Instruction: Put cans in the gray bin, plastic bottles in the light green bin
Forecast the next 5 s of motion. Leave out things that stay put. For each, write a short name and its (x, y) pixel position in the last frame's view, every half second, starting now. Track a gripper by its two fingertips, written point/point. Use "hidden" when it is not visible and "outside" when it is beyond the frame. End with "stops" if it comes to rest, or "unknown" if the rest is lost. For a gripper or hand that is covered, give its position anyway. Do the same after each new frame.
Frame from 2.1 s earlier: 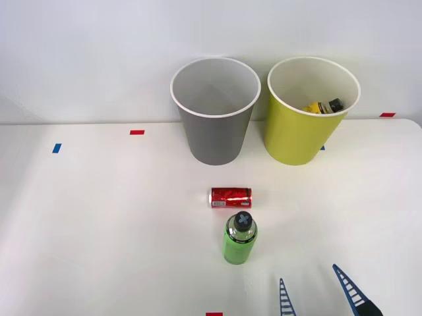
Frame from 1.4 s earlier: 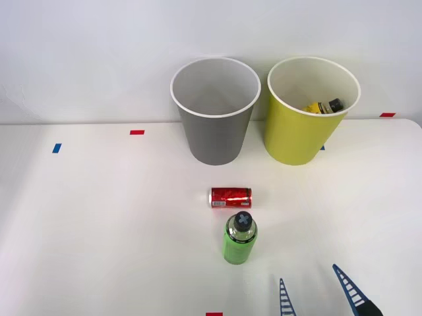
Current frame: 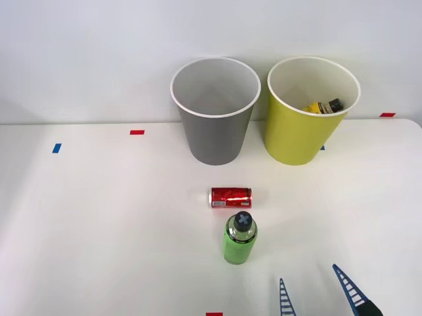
green plastic bottle: (239, 240) (239, 240) (239, 240) (239, 240) (239, 240) (239, 240) (239, 240) (239, 240) (240, 239) (241, 238) (242, 207)
robot's right gripper: (284, 281)/(333, 268) (284, 281)/(333, 268) (280, 281)/(327, 267) (269, 282)/(314, 257) (260, 280)/(306, 256) (241, 277)/(284, 249) (226, 255)/(268, 229) (213, 242)/(254, 218) (207, 230)/(248, 208) (219, 223)/(240, 212) (234, 214)/(242, 210)

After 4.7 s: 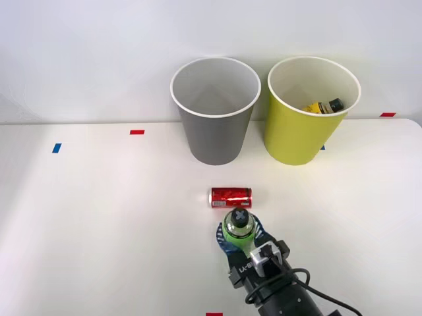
green plastic bottle: (238, 235) (245, 192) (251, 150) (274, 79) (289, 36) (311, 31) (317, 35) (315, 37) (311, 48) (301, 88) (291, 124)
robot's right gripper: (224, 221)/(236, 215) (236, 206)/(245, 202) (238, 147)/(248, 143) (265, 54)/(275, 52) (275, 16)/(285, 14) (307, 15)/(316, 14) (307, 23)/(317, 22) (308, 24)/(317, 22) (299, 24)/(321, 21) (285, 26)/(331, 19) (297, 23)/(344, 22)

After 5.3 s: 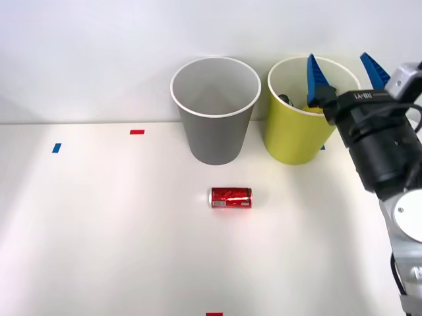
robot's right gripper: (314, 57)/(363, 55) (333, 130)/(379, 133) (331, 149)/(379, 151) (337, 164)/(384, 169) (351, 173)/(405, 178) (349, 212)/(406, 216) (344, 258)/(400, 260) (306, 287)/(359, 278) (303, 288)/(357, 282) (305, 292)/(360, 285) (305, 292)/(360, 285)

